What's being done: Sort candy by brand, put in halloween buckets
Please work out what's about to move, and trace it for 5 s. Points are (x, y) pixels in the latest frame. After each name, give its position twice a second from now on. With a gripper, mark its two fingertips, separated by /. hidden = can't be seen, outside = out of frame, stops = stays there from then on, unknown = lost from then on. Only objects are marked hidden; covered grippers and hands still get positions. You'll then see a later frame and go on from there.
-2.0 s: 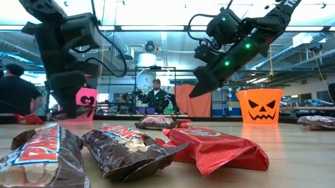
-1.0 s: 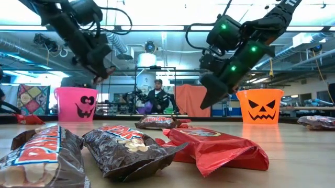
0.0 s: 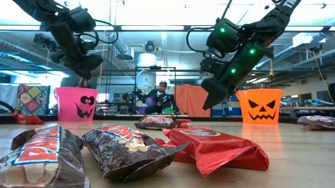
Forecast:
brown PayDay candy bar: (158, 123) (158, 123) (158, 123) (158, 123) (158, 123) (159, 123) (163, 123) (159, 122) (142, 101) (108, 69) hidden
robot's left gripper: (84, 77)/(89, 78) (94, 76)/(102, 76) (126, 59)/(130, 55) (126, 66)/(126, 61) (135, 95)/(132, 96) (155, 110)/(150, 112) (164, 125)/(162, 130) (154, 125)/(155, 131) (144, 103)/(146, 105) (108, 63)/(111, 64) (86, 69)/(92, 71)
robot's right gripper: (204, 109)/(206, 108) (203, 111)/(205, 110) (199, 111)/(199, 111) (218, 108)/(218, 108) (204, 101)/(204, 101) (219, 113)/(218, 111) (235, 125)/(234, 124) (225, 121)/(225, 120) (216, 118)/(216, 116) (216, 117)/(216, 116) (217, 114)/(217, 112)

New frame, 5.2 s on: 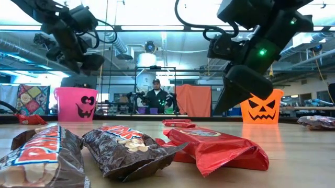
brown PayDay candy bar: (317, 123) (317, 123) (317, 123) (317, 123) (317, 123) (317, 123) (317, 123) (313, 122) (290, 118) (268, 114) (220, 85)
robot's left gripper: (80, 73)/(89, 75) (112, 57)/(120, 55) (126, 42)/(133, 37) (125, 39)/(133, 36) (124, 48)/(131, 46) (125, 73)/(132, 75) (150, 86)/(152, 86) (153, 87)/(154, 85) (155, 84)/(155, 82) (158, 77)/(157, 73) (164, 71)/(161, 67)
robot's right gripper: (216, 114)/(216, 112) (212, 114)/(213, 112) (170, 62)/(171, 61) outside (165, 8)/(166, 7) (196, 95)/(197, 94) (263, 100)/(263, 100) (309, 110)/(304, 108) outside/(325, 126) (276, 116)/(275, 115) (198, 74)/(198, 74)

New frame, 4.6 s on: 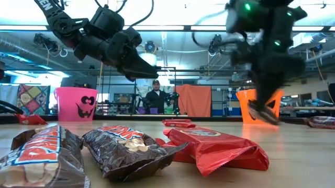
brown PayDay candy bar: (263, 113) (210, 78) (176, 56) (172, 51) (170, 49) (169, 52) (152, 56) (117, 65) (100, 72) hidden hidden
robot's left gripper: (158, 77)/(157, 73) (167, 72)/(165, 68) (175, 66)/(175, 61) (179, 59)/(179, 55) (179, 59)/(178, 57) (178, 61)/(178, 59) (156, 66)/(158, 65) (111, 72)/(115, 73) (92, 80)/(98, 81) (82, 82)/(93, 84) (116, 60)/(124, 57)
robot's right gripper: (258, 109)/(257, 109) (191, 66)/(191, 67) (172, 41)/(172, 43) (170, 38)/(170, 40) (168, 45)/(169, 47) (183, 38)/(185, 42) (219, 65)/(221, 66) (256, 76)/(253, 80) (296, 101)/(290, 101) (305, 101)/(298, 100) (290, 94)/(289, 89)

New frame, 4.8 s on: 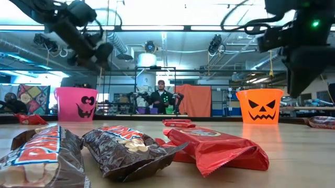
brown PayDay candy bar: (322, 122) (322, 122) (322, 122) (322, 122) (322, 122) (322, 122) (302, 123) (227, 106) (185, 64) (175, 45) (170, 29)
robot's left gripper: (101, 72)/(111, 70) (130, 48)/(136, 43) (141, 71)/(145, 67) (148, 75)/(151, 72) (148, 74)/(151, 70) (149, 72)/(152, 68) (152, 76)/(156, 71) (164, 77)/(166, 72) (172, 73)/(172, 67) (176, 54)/(175, 44) (180, 38)/(178, 26)
robot's right gripper: (296, 97)/(293, 93) (258, 78)/(260, 72) (305, 109)/(301, 104) (323, 109)/(318, 104) (320, 116)/(318, 111) (324, 126)/(323, 122) (286, 121)/(286, 121) (216, 98)/(216, 98) (180, 55)/(180, 55) (171, 31)/(171, 31) (168, 17)/(168, 17)

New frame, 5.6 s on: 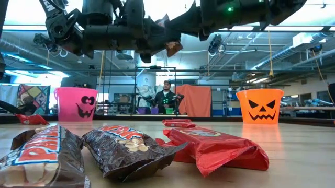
brown PayDay candy bar: (169, 36) (158, 66) (105, 69) (82, 79) hidden hidden hidden hidden hidden hidden hidden
robot's left gripper: (181, 40)/(181, 36) (166, 73)/(168, 71) (108, 75)/(110, 75) (86, 78)/(90, 79) (84, 79)/(92, 80) (101, 76)/(109, 75) (120, 57)/(126, 53) (121, 58)/(126, 51) (142, 52)/(144, 43) (131, 74)/(133, 69) (132, 91)/(134, 88)
robot's right gripper: (166, 27)/(167, 29) (186, 70)/(190, 69) (199, 96)/(203, 96) (194, 90)/(197, 92) (199, 90)/(200, 92) (193, 85)/(195, 85) (196, 88)/(197, 90) (194, 81)/(195, 84) (191, 74)/(191, 79) (203, 94)/(204, 95) (195, 74)/(194, 79)

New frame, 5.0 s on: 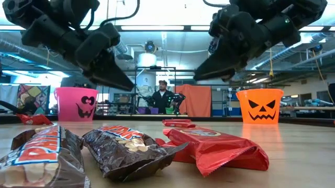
robot's left gripper: (132, 91)/(134, 88) (125, 99)/(128, 97) (79, 131)/(84, 127) (40, 122)/(43, 120) (15, 128)/(16, 127) (17, 134)/(16, 135) (19, 133)/(12, 135) (25, 132)/(17, 135) (36, 131)/(28, 131) (39, 132)/(32, 131) (43, 137)/(38, 130)
robot's right gripper: (195, 74)/(194, 79) (191, 71)/(191, 76) (192, 73)/(192, 78) (196, 79)/(196, 83) (198, 81)/(198, 85) (201, 79)/(200, 86) (202, 79)/(201, 85) (202, 79)/(201, 85) (202, 79)/(201, 85) (204, 82)/(203, 88) (204, 82)/(203, 88)

